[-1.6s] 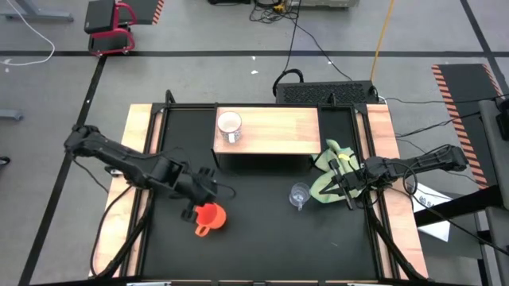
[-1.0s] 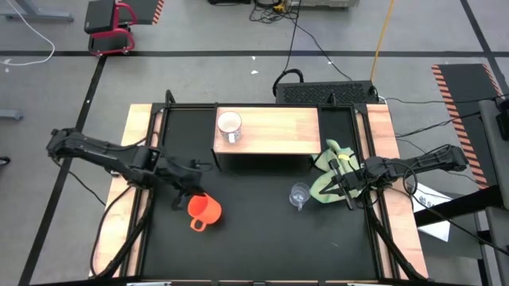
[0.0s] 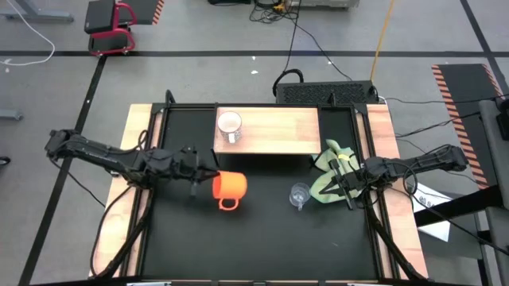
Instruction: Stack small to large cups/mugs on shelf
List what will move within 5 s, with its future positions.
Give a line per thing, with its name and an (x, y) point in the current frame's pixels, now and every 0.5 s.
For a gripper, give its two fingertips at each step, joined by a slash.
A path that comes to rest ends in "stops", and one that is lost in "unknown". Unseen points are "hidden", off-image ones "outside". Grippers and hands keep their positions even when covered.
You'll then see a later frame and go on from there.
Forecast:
orange mug: (230, 188) (243, 165) (251, 145) (254, 134) (258, 128) (261, 123) (264, 119) (261, 120) (258, 129) (257, 130) (255, 133)
left gripper: (221, 175)/(221, 172) (234, 152)/(234, 149) (243, 132)/(244, 129) (248, 120)/(249, 117) (253, 113)/(255, 110) (257, 109)/(259, 106) (262, 105)/(264, 102) (259, 108)/(261, 105) (258, 117)/(259, 114) (257, 118)/(258, 115) (255, 121)/(257, 118)

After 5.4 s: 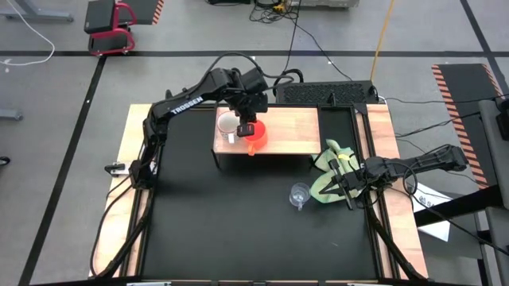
left gripper: (255, 124)/(257, 121) (256, 122)/(258, 119) (256, 124)/(259, 119) (252, 123)/(257, 117) (246, 119)/(251, 114) (240, 110)/(244, 107) (227, 99)/(231, 96) (202, 94)/(206, 91) (176, 92)/(179, 89) (158, 99)/(161, 96) (168, 116)/(169, 113)

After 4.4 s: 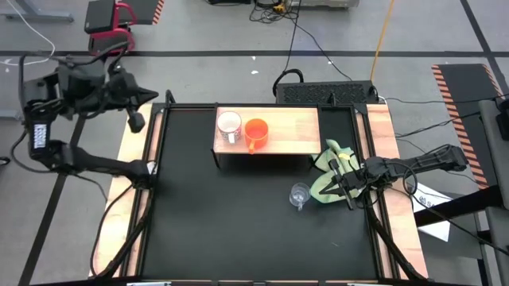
left gripper: (157, 96)/(159, 93) (166, 113)/(168, 110) (175, 130)/(176, 127) (184, 145)/(185, 143) (192, 157)/(192, 156) (198, 166)/(198, 164) (203, 172)/(203, 171) (205, 175)/(205, 173) stops
right gripper: (319, 192)/(320, 194) (319, 192)/(320, 194) (319, 192)/(320, 194) (319, 192)/(320, 194) (319, 192)/(320, 194) (319, 192)/(320, 194) (319, 192)/(320, 194) (319, 191)/(320, 193) (313, 191)/(314, 192) (303, 192)/(305, 194) (303, 188)/(305, 190)

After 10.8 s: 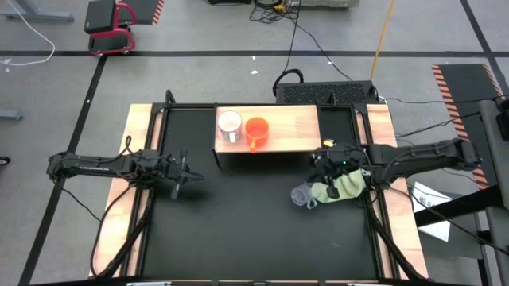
small clear cup: (305, 194) (303, 195) (300, 189) (298, 171) (299, 155) (299, 138) stops
right gripper: (305, 180)/(307, 184) (304, 181)/(305, 185) (302, 175)/(304, 178) (300, 156)/(301, 160) (298, 141)/(300, 144) (297, 125)/(299, 128) stops

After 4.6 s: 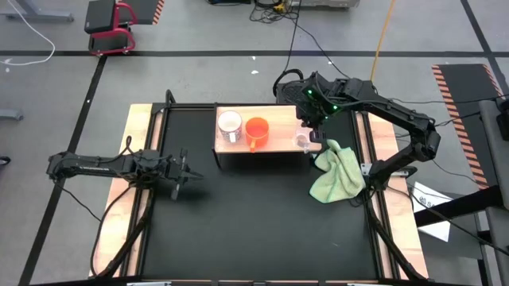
right gripper: (301, 125)/(303, 128) (297, 124)/(301, 128) (296, 122)/(300, 127) (298, 117)/(300, 123) (303, 125)/(305, 131) (310, 157)/(313, 160) (317, 178)/(318, 180) (319, 190)/(320, 192) (319, 194)/(320, 195) (318, 196)/(319, 197) (315, 188)/(315, 190)

